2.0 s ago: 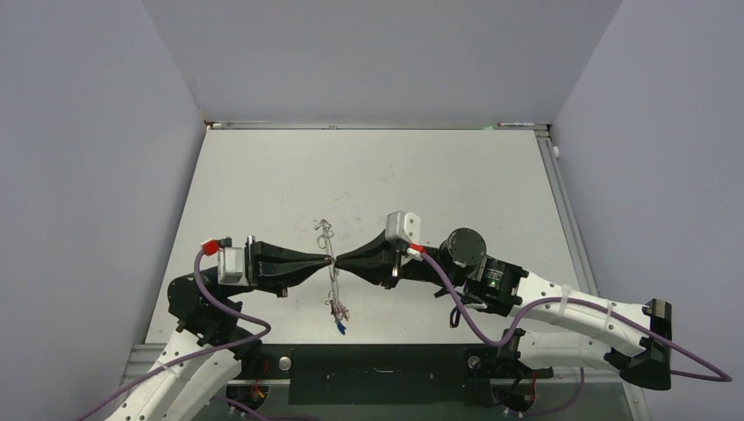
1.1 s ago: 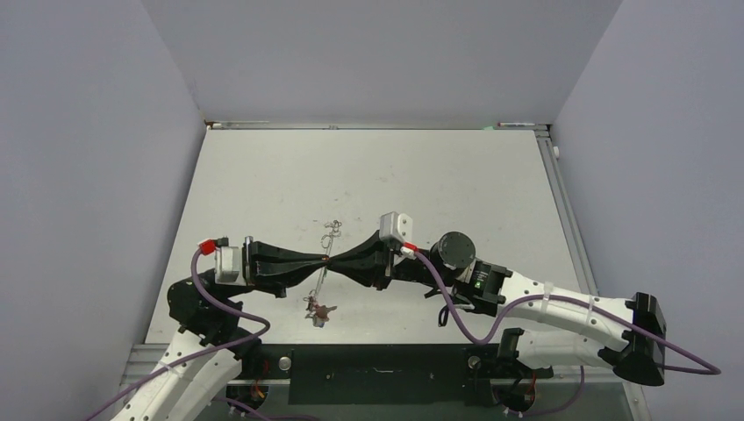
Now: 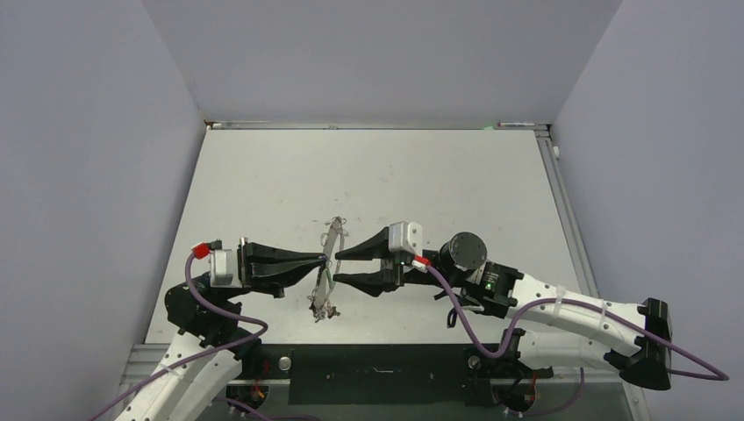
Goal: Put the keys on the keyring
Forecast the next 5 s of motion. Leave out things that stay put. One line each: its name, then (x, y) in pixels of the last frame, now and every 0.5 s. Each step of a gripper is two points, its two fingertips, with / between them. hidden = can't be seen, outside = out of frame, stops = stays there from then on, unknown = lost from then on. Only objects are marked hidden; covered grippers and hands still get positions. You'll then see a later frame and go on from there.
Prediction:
large metal keyring with small rings: (329, 268) (324, 265) (321, 265) (319, 264) (327, 269) (347, 270) (366, 273) (364, 287) (360, 288) stops
green key: (330, 278) (324, 270) (325, 270) (325, 271) (329, 275) (350, 278) (370, 281) (372, 288) (371, 293) stops
blue key: (330, 313) (324, 316) (315, 314) (305, 312) (318, 314) (338, 311) (354, 310) (353, 325) stops
red key: (332, 311) (327, 308) (318, 306) (309, 305) (324, 310) (343, 308) (360, 307) (358, 321) stops
robot's left gripper: (324, 254)/(324, 257) (323, 252)/(324, 255) (323, 250)/(323, 253) (322, 250)/(323, 253) (320, 244)/(323, 259) (325, 236)/(332, 272) (345, 258)/(346, 282) (354, 266)/(355, 282) (358, 271)/(358, 282) (361, 274)/(361, 282) (363, 277)/(363, 283)
robot's right gripper: (333, 275)/(334, 255) (323, 268)/(324, 253) (321, 263)/(322, 253) (319, 260)/(320, 255) (322, 264)/(322, 259) (348, 266)/(348, 260) (364, 273)/(365, 267) (366, 281)/(366, 275) (365, 285)/(365, 281) stops

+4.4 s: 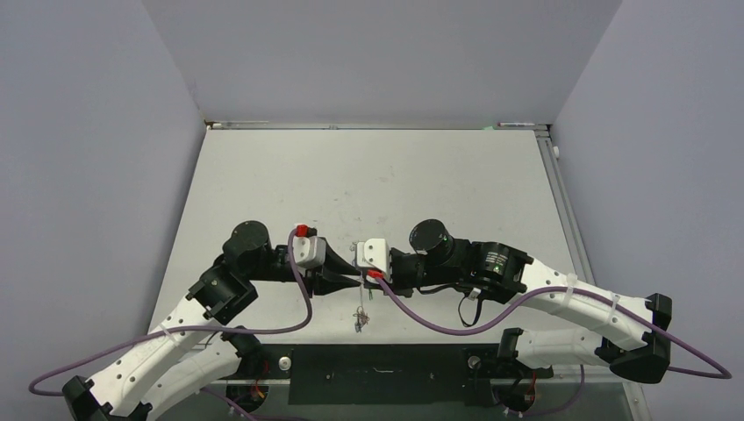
large metal keyring with small rings: (359, 285) (358, 287) (357, 289) (353, 289) (347, 288) (340, 287) (339, 286) (337, 282) stops
green key: (371, 293) (368, 293) (365, 293) (360, 294) (353, 294) (346, 295) (343, 291) (341, 286) (339, 282) stops
blue key: (358, 326) (354, 326) (349, 327) (342, 327) (334, 327) (325, 328) (330, 329) (335, 325) (341, 321) (335, 321) (321, 319)
red key: (364, 319) (359, 321) (354, 323) (347, 324) (339, 324) (330, 324) (336, 326) (341, 322) (347, 318) (340, 317) (328, 316)
robot's left gripper: (361, 273)/(361, 282) (363, 276)/(363, 283) (363, 281)/(363, 283) (353, 274)/(353, 277) (345, 273)/(346, 275) (338, 278)/(338, 282) (335, 274)/(335, 277) (330, 265)/(330, 268) stops
robot's right gripper: (365, 286)/(364, 281) (364, 287)/(363, 282) (363, 287)/(363, 282) (355, 285)/(357, 254) (362, 286)/(364, 261) (348, 294)/(347, 274) (345, 291)/(344, 276) (346, 280)/(347, 256) (342, 275)/(342, 258) (340, 270)/(339, 261) (338, 270)/(338, 265)

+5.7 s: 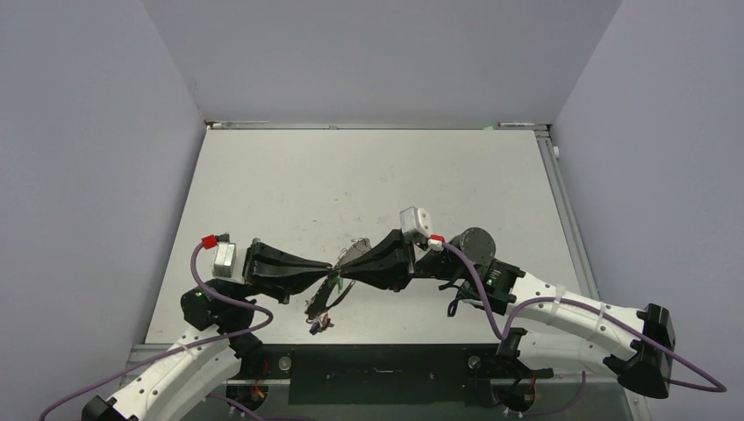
large metal keyring with small rings: (336, 280) (332, 280) (327, 279) (326, 279) (328, 281) (327, 283) (327, 281) (329, 281) (339, 281) (354, 287) (358, 287)
green key: (339, 284) (338, 280) (336, 281) (334, 286) (333, 287) (334, 289) (332, 287) (335, 286) (345, 286) (361, 291) (367, 293)
blue key: (316, 328) (320, 326) (325, 327) (330, 333) (330, 331) (325, 328) (323, 324) (323, 322) (330, 323) (348, 327) (353, 325)
red key: (325, 322) (326, 321) (329, 319) (334, 322) (334, 323) (329, 323) (329, 321) (329, 319) (336, 319) (353, 323) (358, 322)
robot's left gripper: (330, 264)/(330, 267) (330, 263)/(330, 266) (327, 263)/(327, 266) (324, 265)/(324, 268) (325, 266)/(325, 268) (325, 265)/(325, 268) (324, 264)/(324, 266) (322, 252)/(323, 274) (313, 252)/(320, 292) (326, 259)/(331, 300) (347, 266)/(348, 290)
robot's right gripper: (341, 272)/(341, 267) (335, 274)/(335, 266) (340, 286)/(339, 262) (331, 284)/(330, 266) (328, 281)/(328, 264) (327, 278)/(327, 266) (325, 274)/(325, 267) (325, 272)/(325, 266) (336, 276)/(336, 271) (355, 282)/(355, 277) (359, 286)/(358, 281)

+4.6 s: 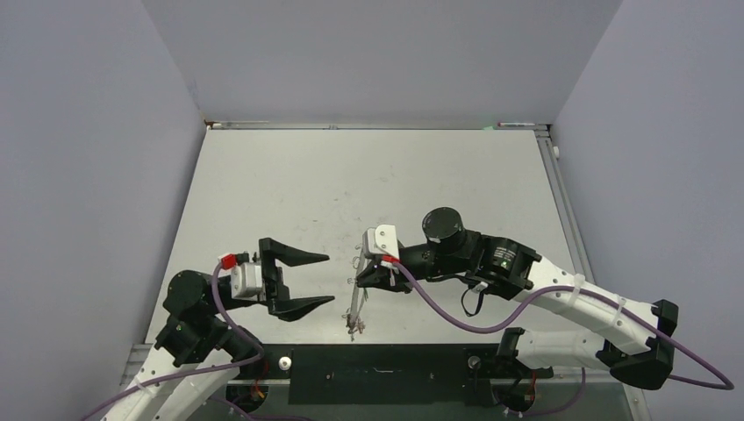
large metal keyring with small rings: (359, 290) (358, 286) (353, 286) (354, 288) (355, 290) (356, 292) (354, 291) (343, 286) (337, 279) (334, 275) (333, 271)
green key: (365, 293) (367, 293) (365, 294) (365, 295) (364, 295) (364, 295) (364, 297) (353, 289) (347, 281) (343, 274) (339, 269)
blue key: (355, 328) (352, 324) (341, 334) (343, 335) (346, 337) (349, 338) (358, 340) (351, 331) (352, 322) (361, 319) (362, 314)
red key: (359, 326) (357, 321) (348, 326) (350, 328) (352, 330) (353, 331) (361, 330) (356, 322) (355, 312) (360, 309) (360, 304)
robot's left gripper: (329, 258)/(334, 294) (348, 272)/(349, 294) (354, 274)/(356, 290) (355, 279)/(356, 289) (355, 280)/(355, 290) (355, 282)/(356, 289) (356, 283)/(356, 287) (346, 277)/(347, 279) (340, 268)/(340, 271) (335, 265)/(336, 268) (319, 247)/(320, 249)
robot's right gripper: (357, 283)/(357, 278) (360, 287)/(359, 282) (358, 285)/(357, 281) (358, 286)/(357, 282) (358, 287)/(357, 282) (357, 287)/(357, 283) (357, 289)/(356, 284) (352, 290)/(348, 260) (355, 277)/(356, 247) (353, 270)/(355, 243) (373, 244)/(383, 220)

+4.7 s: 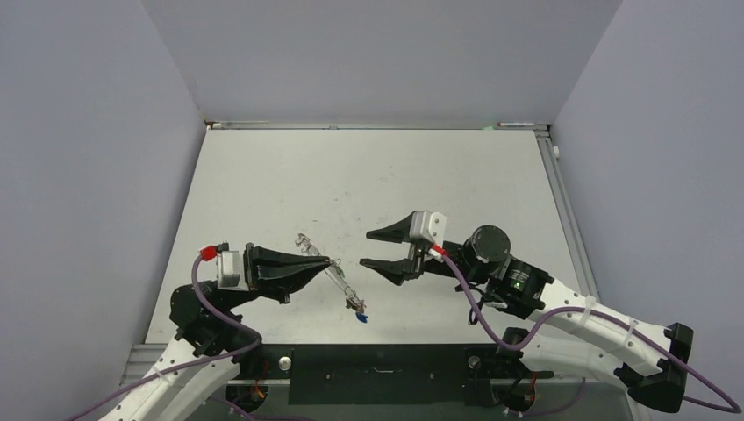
large metal keyring with small rings: (331, 273) (334, 269) (337, 265) (343, 260) (339, 264) (334, 268) (332, 274) (332, 275) (334, 279) (334, 286) (332, 287)
blue key: (362, 317) (362, 311) (363, 305) (368, 297) (347, 303) (331, 310) (348, 314) (346, 319) (340, 328) (338, 341) (333, 333)
red key: (359, 307) (362, 302) (364, 297) (370, 292) (349, 299) (334, 305) (348, 306) (347, 311) (343, 319) (341, 331) (335, 329)
robot's left gripper: (328, 257)/(329, 260) (313, 235)/(313, 238) (305, 243)/(305, 246) (332, 256)/(332, 259) (334, 265)/(334, 268) (335, 265)/(335, 268) (335, 267)/(335, 269) stops
robot's right gripper: (360, 258)/(366, 233) (377, 236)/(388, 214) (380, 236)/(392, 214) (367, 261)/(371, 235) (349, 274)/(348, 252) (347, 277)/(345, 257) (344, 275)/(342, 257) (344, 276)/(342, 261) (341, 275)/(339, 261) stops

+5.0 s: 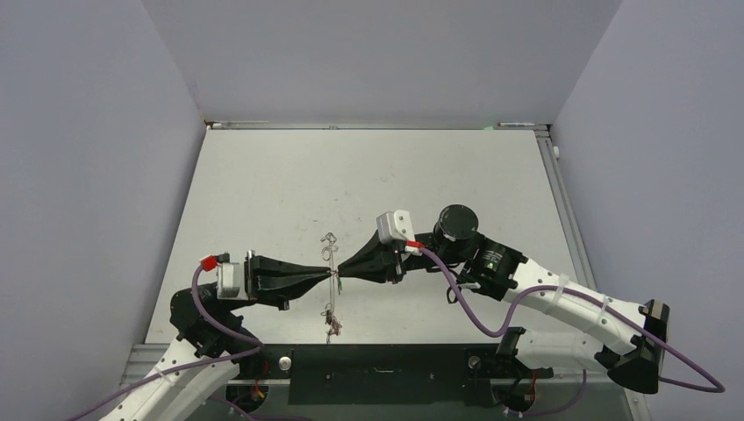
green key: (339, 285) (339, 284) (339, 283) (338, 281) (337, 280) (335, 279) (333, 275) (331, 268) (336, 268) (341, 272) (345, 272)
blue key: (334, 330) (340, 329) (347, 328) (353, 327) (343, 327) (333, 328) (327, 328) (328, 327) (352, 309) (350, 322) (342, 327)
red key: (336, 327) (341, 323) (347, 320) (352, 316) (345, 318) (337, 319) (331, 319) (327, 316) (349, 304) (342, 315) (344, 316)
robot's right gripper: (339, 272)/(338, 266) (334, 272)/(333, 267) (335, 272)/(334, 267) (344, 275)/(343, 251) (347, 278)/(348, 257) (331, 291)/(332, 265) (328, 284)/(330, 264) (326, 278)/(327, 267) (336, 279)/(337, 269) (341, 278)/(341, 273) (346, 277)/(346, 272)

